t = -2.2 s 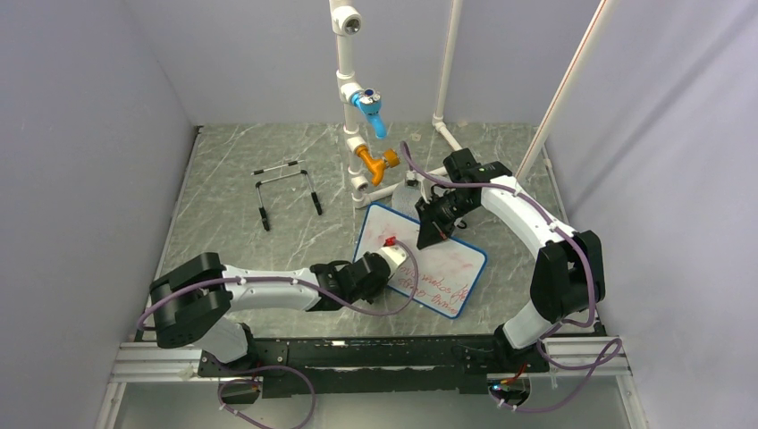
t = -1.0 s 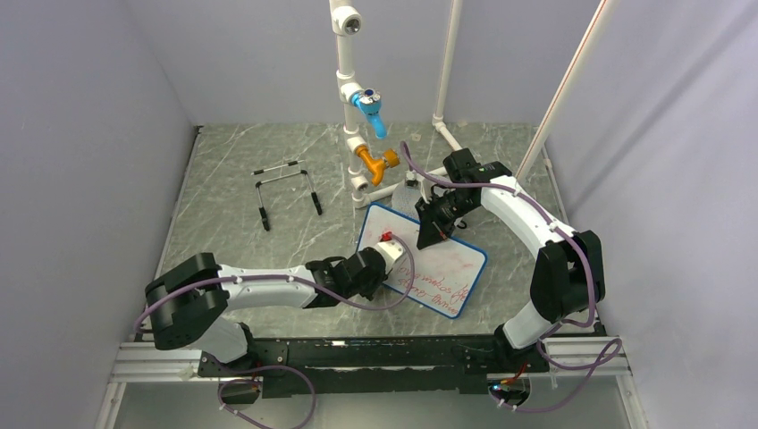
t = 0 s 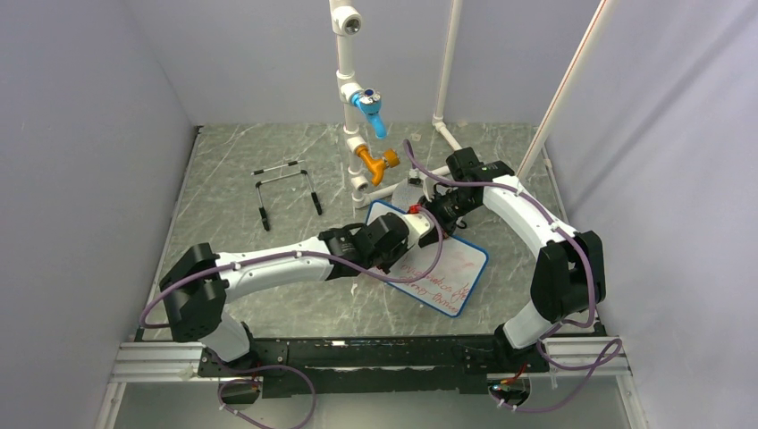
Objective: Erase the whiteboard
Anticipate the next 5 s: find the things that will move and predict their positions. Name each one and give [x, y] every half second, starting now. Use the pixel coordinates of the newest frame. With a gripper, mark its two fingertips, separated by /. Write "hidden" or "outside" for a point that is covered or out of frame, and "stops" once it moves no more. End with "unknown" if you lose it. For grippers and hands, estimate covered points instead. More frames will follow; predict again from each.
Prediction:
robot's left gripper: [394, 251]/[394, 251] [388, 259]/[388, 259] [388, 278]/[388, 278] [397, 255]/[397, 255] [396, 253]/[396, 253] [392, 288]/[392, 288] [389, 290]/[389, 290] [402, 261]/[402, 261] [404, 261]/[404, 261] [396, 283]/[396, 283] [399, 277]/[399, 277]

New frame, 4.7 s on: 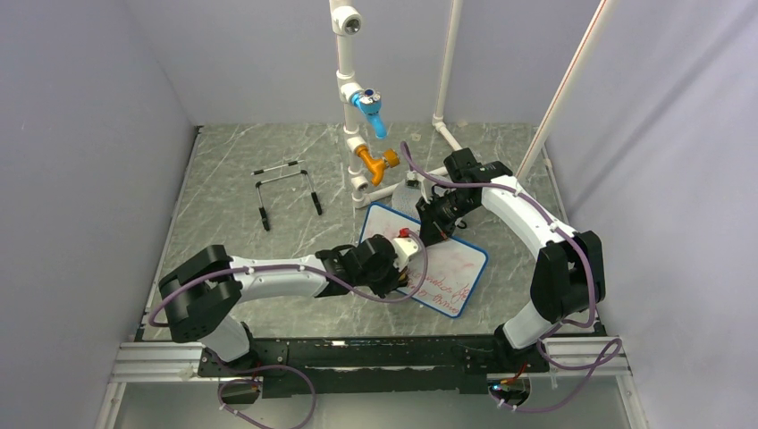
yellow and black eraser: [402, 276] [412, 262] [407, 267] [404, 272] [405, 271] [410, 262] [403, 277] [406, 275] [411, 268] [405, 274] [407, 278]
robot's left gripper: [396, 283]/[396, 283] [408, 266]/[408, 266] [405, 271]/[405, 271] [398, 281]/[398, 281] [402, 273]/[402, 273] [407, 267]/[407, 267] [397, 287]/[397, 287] [402, 282]/[402, 282] [410, 267]/[410, 267] [396, 286]/[396, 286] [403, 286]/[403, 286]

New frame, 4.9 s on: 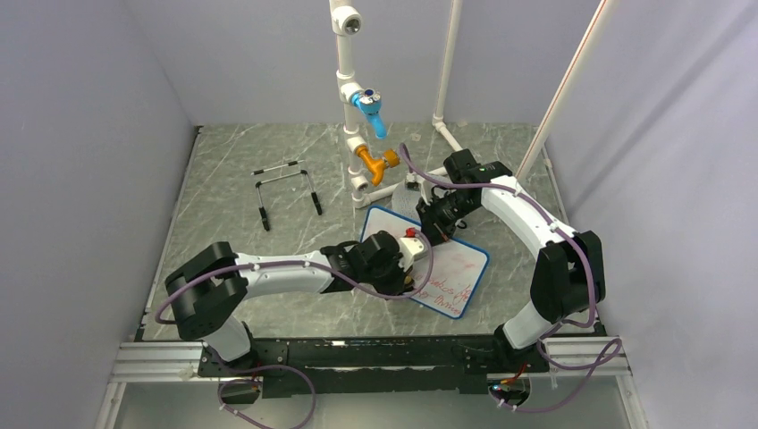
yellow and black eraser: [406, 280] [415, 262] [409, 275] [406, 292] [410, 290] hidden hidden hidden hidden hidden hidden
robot's left gripper: [402, 287]/[402, 287] [415, 274]/[415, 274] [401, 280]/[401, 280] [399, 298]/[399, 298] [412, 282]/[412, 282] [410, 282]/[410, 282] [406, 288]/[406, 288] [426, 273]/[426, 273] [413, 291]/[413, 291] [414, 279]/[414, 279] [407, 286]/[407, 286]

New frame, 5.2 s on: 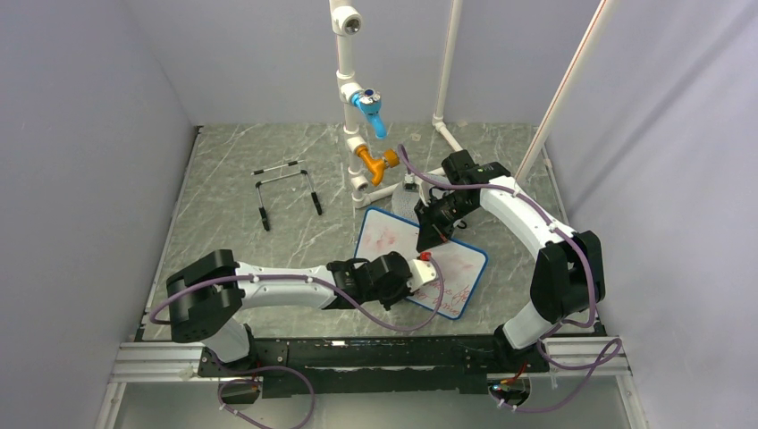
robot's left gripper: [403, 290]/[403, 290] [417, 279]/[417, 279] [415, 290]/[415, 290] [403, 295]/[403, 295] [418, 283]/[418, 283] [400, 279]/[400, 279] [422, 291]/[422, 291] [398, 282]/[398, 282] [423, 291]/[423, 291] stops

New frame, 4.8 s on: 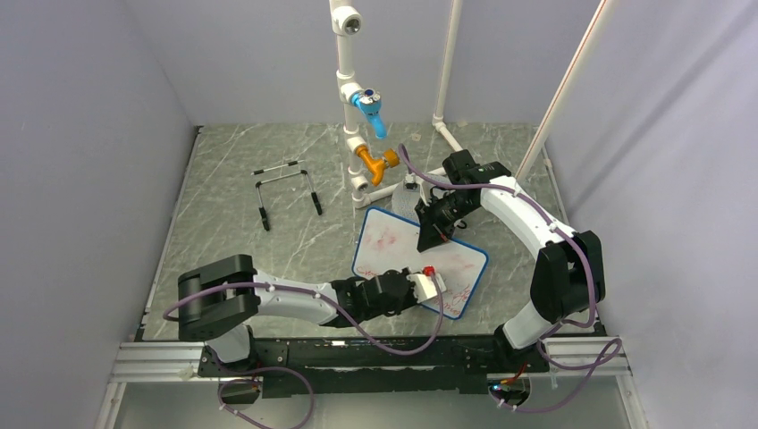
robot's left gripper: [418, 285]/[418, 285] [438, 289]/[438, 289] [431, 277]/[431, 277] [440, 284]/[440, 284] [444, 284]/[444, 284] [434, 278]/[434, 278] [445, 292]/[445, 292] [426, 288]/[426, 288] [439, 299]/[439, 299] [416, 287]/[416, 287] [451, 303]/[451, 303]

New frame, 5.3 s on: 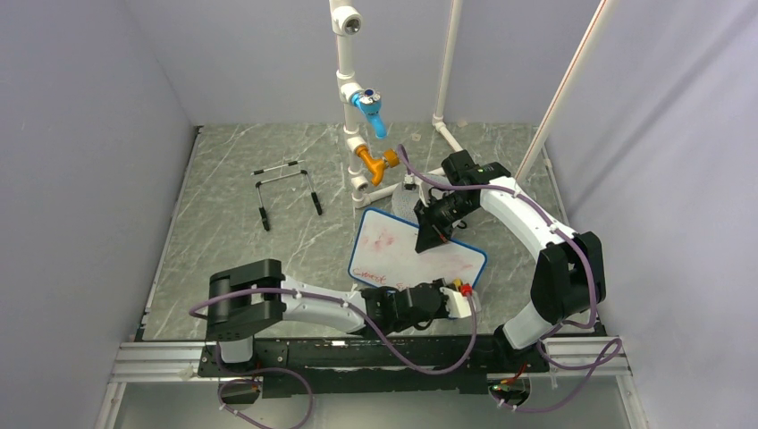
robot's left gripper: [449, 289]/[449, 289] [440, 301]/[440, 301] [437, 302]/[437, 302] [439, 294]/[439, 294] [438, 301]/[438, 301] [440, 289]/[440, 289] [443, 302]/[443, 302] [447, 298]/[447, 298] [454, 278]/[454, 278] [449, 296]/[449, 296] [455, 285]/[455, 285]

